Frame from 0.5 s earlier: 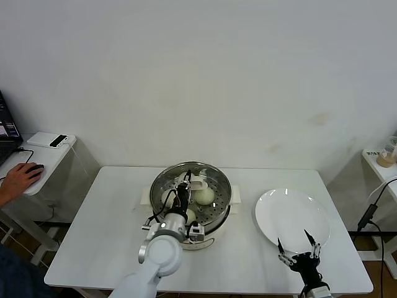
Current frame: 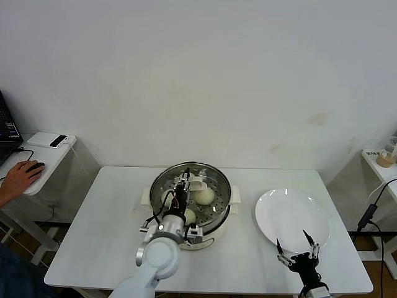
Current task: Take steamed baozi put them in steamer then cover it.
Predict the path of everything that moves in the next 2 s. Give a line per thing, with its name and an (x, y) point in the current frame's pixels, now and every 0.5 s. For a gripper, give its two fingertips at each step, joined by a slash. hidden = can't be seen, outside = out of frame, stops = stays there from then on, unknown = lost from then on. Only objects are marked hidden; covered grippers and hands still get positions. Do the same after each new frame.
robot's left gripper: (189, 170)/(189, 176) (183, 170)/(186, 187) (156, 186)/(175, 203) (107, 215)/(138, 218) (101, 242)/(130, 241)
robot's right gripper: (305, 232)/(280, 239) (305, 233)/(279, 240) (301, 235)/(276, 242) (293, 236)/(268, 243) (291, 237)/(266, 244)

